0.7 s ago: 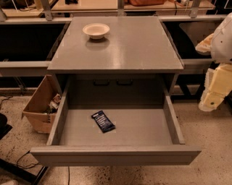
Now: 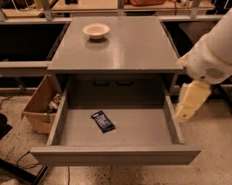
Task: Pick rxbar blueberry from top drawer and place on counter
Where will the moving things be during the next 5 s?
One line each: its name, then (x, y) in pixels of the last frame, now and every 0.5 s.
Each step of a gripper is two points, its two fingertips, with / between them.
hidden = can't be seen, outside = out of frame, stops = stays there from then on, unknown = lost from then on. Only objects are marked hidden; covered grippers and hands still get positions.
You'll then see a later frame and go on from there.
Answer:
robot gripper with yellow fingers: (180, 120)/(178, 63) (145, 122)/(150, 76) (110, 125)/(121, 89) (98, 122)/(111, 95) (94, 124)/(108, 100) (92, 129)/(106, 106) (91, 137)/(105, 115) (90, 139)/(105, 117) (90, 139)/(105, 117) (92, 136)/(104, 118) (98, 128)/(102, 120)

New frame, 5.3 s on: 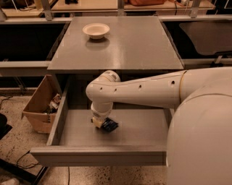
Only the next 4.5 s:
dark blue snack bar: (105, 123) (105, 116) (105, 101) (106, 80) (108, 55) (112, 36) (122, 43) (127, 54) (129, 58) (128, 58)
robot gripper with yellow fingers: (99, 127)/(103, 120) (99, 120)/(102, 113) (99, 104)/(103, 98) (100, 84)/(103, 77) (101, 58)/(105, 52) (105, 39)/(110, 33) (115, 46)/(120, 39) (120, 56)/(126, 49) (121, 61)/(128, 53) (111, 62)/(133, 45)

